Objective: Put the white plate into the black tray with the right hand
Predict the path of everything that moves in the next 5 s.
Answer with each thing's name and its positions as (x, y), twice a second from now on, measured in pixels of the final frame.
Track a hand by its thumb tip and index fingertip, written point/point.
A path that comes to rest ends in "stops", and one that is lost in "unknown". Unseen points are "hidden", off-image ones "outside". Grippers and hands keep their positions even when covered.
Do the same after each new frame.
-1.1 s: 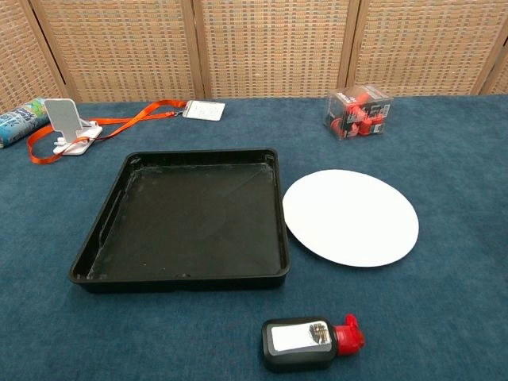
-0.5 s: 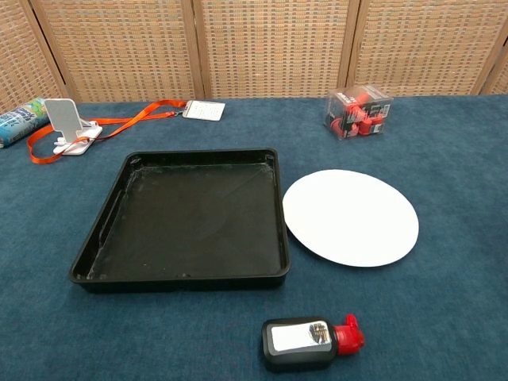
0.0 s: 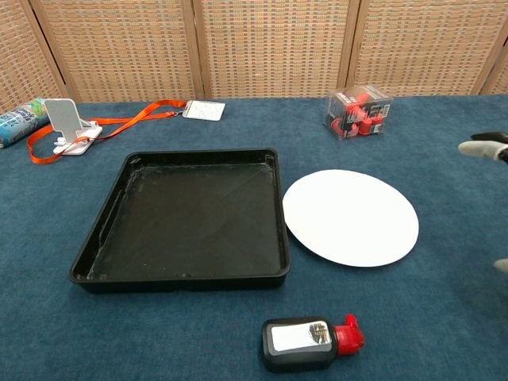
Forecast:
white plate: (350, 217) (350, 217) (350, 217) (350, 217) (350, 217) (350, 216) (351, 213) (352, 204) (362, 177) (354, 149) (321, 115)
five-fingered robot hand: (496, 264)/(460, 148) (424, 264)/(398, 175) (414, 264)/(391, 187) (405, 265)/(379, 194) (394, 259)/(375, 208) (391, 255)/(382, 227) (389, 248)/(388, 228) (386, 236)/(389, 224) (386, 214)/(397, 210) (375, 187)/(387, 184) (345, 156)/(356, 152)

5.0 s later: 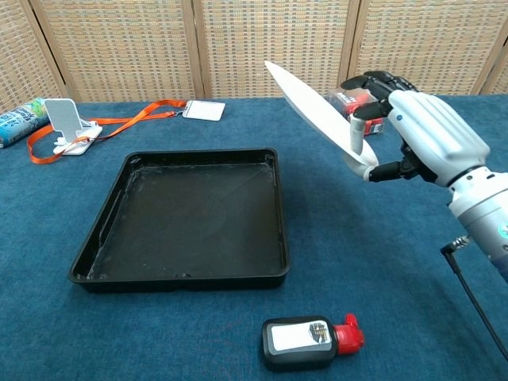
white plate: (321, 115) (240, 106) (191, 135) (208, 189) (204, 190) (222, 202) (234, 213) (220, 205) (202, 194) (200, 199) (203, 211)
five-fingered robot hand: (345, 156)/(356, 152) (266, 146)/(278, 143) (213, 172)/(221, 162) (213, 209)/(212, 173) (210, 208)/(205, 162) (239, 223)/(232, 166) (260, 231)/(254, 162) (241, 226)/(233, 161) (218, 221)/(207, 157) (216, 229)/(201, 145) (235, 251)/(212, 162)

